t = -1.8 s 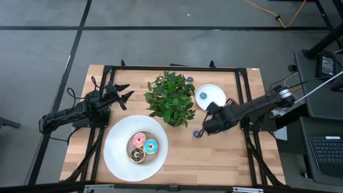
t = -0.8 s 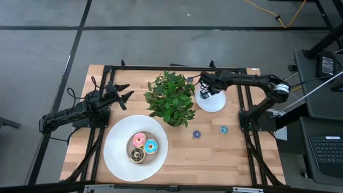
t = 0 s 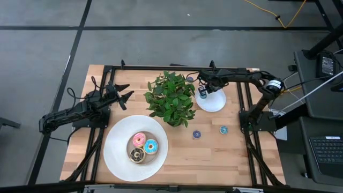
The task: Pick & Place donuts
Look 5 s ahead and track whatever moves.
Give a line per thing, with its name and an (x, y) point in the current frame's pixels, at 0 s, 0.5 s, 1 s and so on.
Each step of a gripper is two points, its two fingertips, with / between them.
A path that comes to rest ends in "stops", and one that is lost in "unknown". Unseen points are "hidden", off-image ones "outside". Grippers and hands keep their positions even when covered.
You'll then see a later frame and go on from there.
robot's right gripper: (210, 90)/(212, 89) (211, 88)/(216, 86) (218, 101)/(224, 98) (216, 120)/(221, 118) (204, 130)/(209, 127) (196, 133)/(200, 129) (195, 135)/(200, 131) (197, 135)/(199, 133) (202, 128)/(203, 127) (205, 108)/(205, 107) (211, 99)/(212, 98)

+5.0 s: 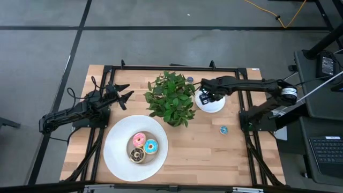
robot's right gripper: (211, 99)/(212, 98) (217, 97)/(218, 97) (218, 98)/(219, 98) (216, 97)/(221, 96) (214, 88)/(219, 86) (207, 76)/(211, 71) (198, 76)/(202, 73) (190, 80)/(193, 76) (189, 82)/(193, 78) (192, 82)/(193, 82) (194, 80)/(195, 80)

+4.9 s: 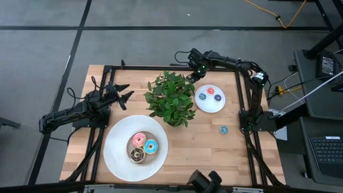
robot's right gripper: (194, 80)/(195, 79) (198, 85)/(198, 84) (205, 98)/(205, 98) (207, 105)/(208, 104) (206, 105)/(208, 104) (205, 102)/(210, 99) (210, 109)/(215, 106) (215, 119)/(222, 117) (222, 128)/(229, 126) (223, 131)/(230, 129) (226, 131)/(227, 130)

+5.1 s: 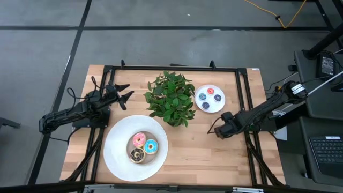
robot's right gripper: (226, 130)/(227, 130) (223, 126)/(223, 126) (221, 115)/(222, 115) (217, 105)/(217, 104) (213, 104)/(214, 104) (214, 105)/(215, 104) (211, 104)/(214, 102) (210, 98)/(214, 96) (209, 80)/(216, 76) (230, 67)/(241, 62) (227, 75)/(237, 73)

